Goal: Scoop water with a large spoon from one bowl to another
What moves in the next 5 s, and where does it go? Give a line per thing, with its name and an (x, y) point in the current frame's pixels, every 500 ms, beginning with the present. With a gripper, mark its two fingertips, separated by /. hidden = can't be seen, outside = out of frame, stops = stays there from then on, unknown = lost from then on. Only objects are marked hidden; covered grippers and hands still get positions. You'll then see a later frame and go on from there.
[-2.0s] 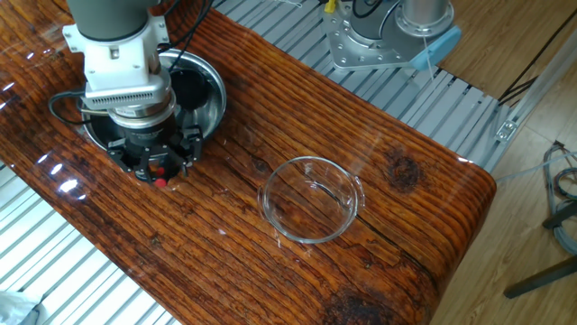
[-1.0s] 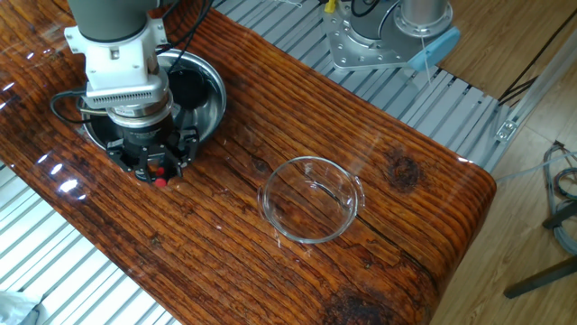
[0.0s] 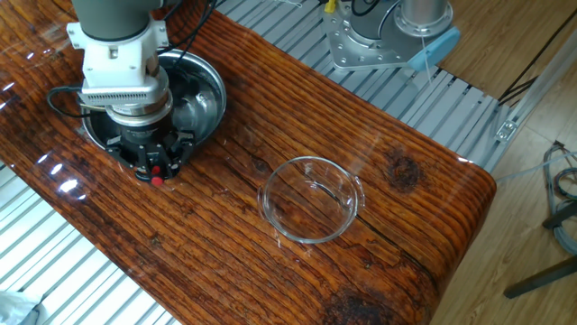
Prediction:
black ladle with red tip: (165, 124) (168, 127) (172, 132) (169, 132) (166, 133) (170, 132) (173, 132) (179, 130) (180, 127) (181, 126) (183, 131)
gripper: (163, 176)/(162, 176) (161, 180)/(160, 180) (159, 184)/(158, 184) (151, 183)/(150, 183) (146, 179)/(145, 179) (151, 174)/(151, 174) (155, 168)/(154, 168) (159, 164)/(159, 164) (163, 158)/(163, 157) (164, 157)/(164, 157) (170, 165)/(169, 165)

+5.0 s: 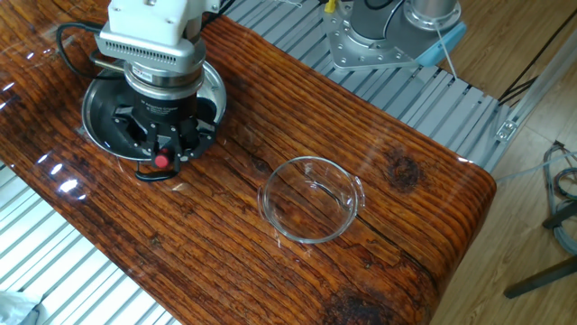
black ladle with red tip: (183, 131) (183, 139) (179, 142) (177, 141) (178, 135) (179, 127) (180, 121) (180, 120) (181, 121) (181, 122) (179, 126)
gripper: (167, 163)/(167, 163) (170, 171)/(170, 171) (166, 174)/(166, 174) (164, 173)/(163, 173) (163, 165)/(162, 165) (165, 153)/(164, 153) (169, 143)/(168, 143) (174, 139)/(173, 139) (179, 139)/(178, 139) (180, 142)/(179, 142) (176, 136)/(175, 136)

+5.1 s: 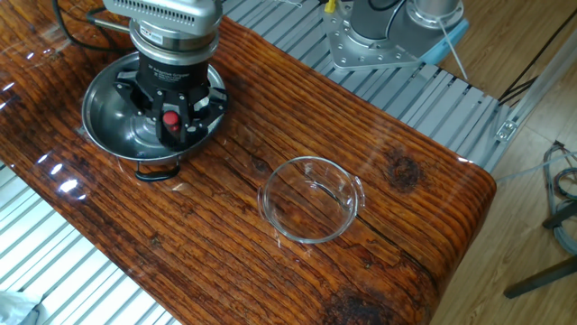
black ladle with red tip: (179, 127) (175, 130) (171, 132) (166, 135) (162, 136) (160, 137) (160, 138) (160, 137) (161, 135) (163, 133) (165, 133)
gripper: (172, 132)/(171, 131) (172, 141)/(171, 141) (168, 154)/(167, 154) (166, 169)/(165, 168) (162, 176)/(161, 176) (161, 183)/(160, 183) (160, 185)/(159, 185) (160, 184)/(160, 184) (165, 179)/(163, 179) (172, 176)/(165, 176) (179, 176)/(166, 177)

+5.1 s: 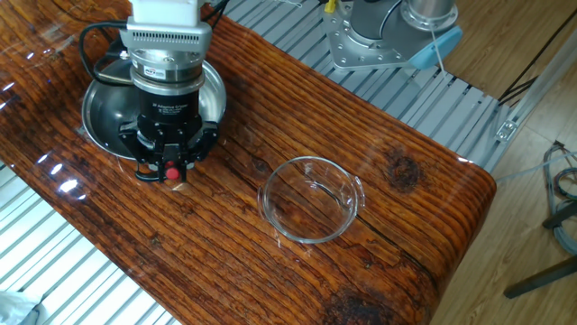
gripper: (180, 177)/(166, 177) (185, 178)/(166, 180) (190, 178)/(167, 180) (192, 178)/(168, 181) (191, 178)/(167, 180) (184, 169)/(166, 170) (170, 165)/(170, 165) (173, 160)/(173, 160) (194, 157)/(165, 154) (193, 152)/(157, 155) (190, 159)/(155, 165)

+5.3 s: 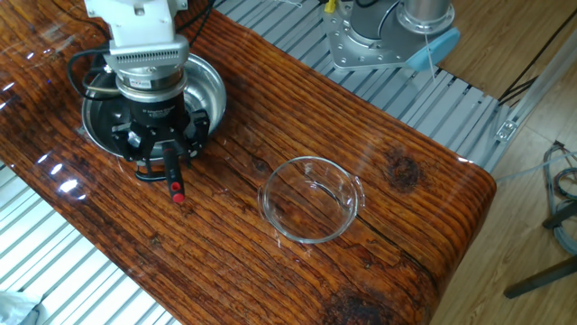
gripper: (188, 165)/(153, 172) (187, 174)/(153, 181) (185, 183)/(155, 189) (182, 186)/(155, 191) (181, 187)/(154, 191) (183, 187)/(157, 192) (186, 187)/(160, 191) (187, 184)/(161, 188) (184, 183)/(162, 186) (177, 184)/(166, 185) (167, 183)/(166, 183)

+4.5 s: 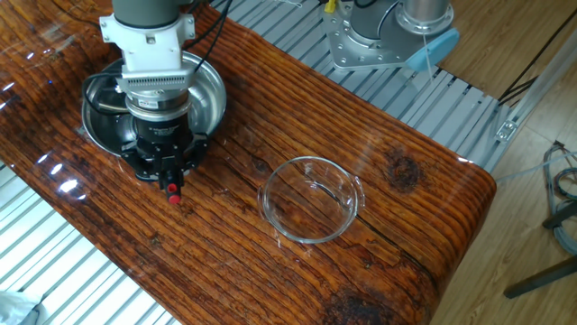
black ladle with red tip: (165, 141) (162, 140) (160, 138) (158, 134) (152, 129) (154, 124) (160, 121) (166, 122) (180, 128) (201, 139) (220, 153)
gripper: (177, 184)/(165, 185) (167, 183)/(166, 183) (160, 180)/(159, 180) (152, 176)/(151, 176) (144, 168)/(144, 168) (144, 158)/(144, 158) (148, 154)/(147, 154) (152, 155)/(151, 155) (163, 163)/(162, 163) (185, 178)/(185, 178) (211, 197)/(210, 196)

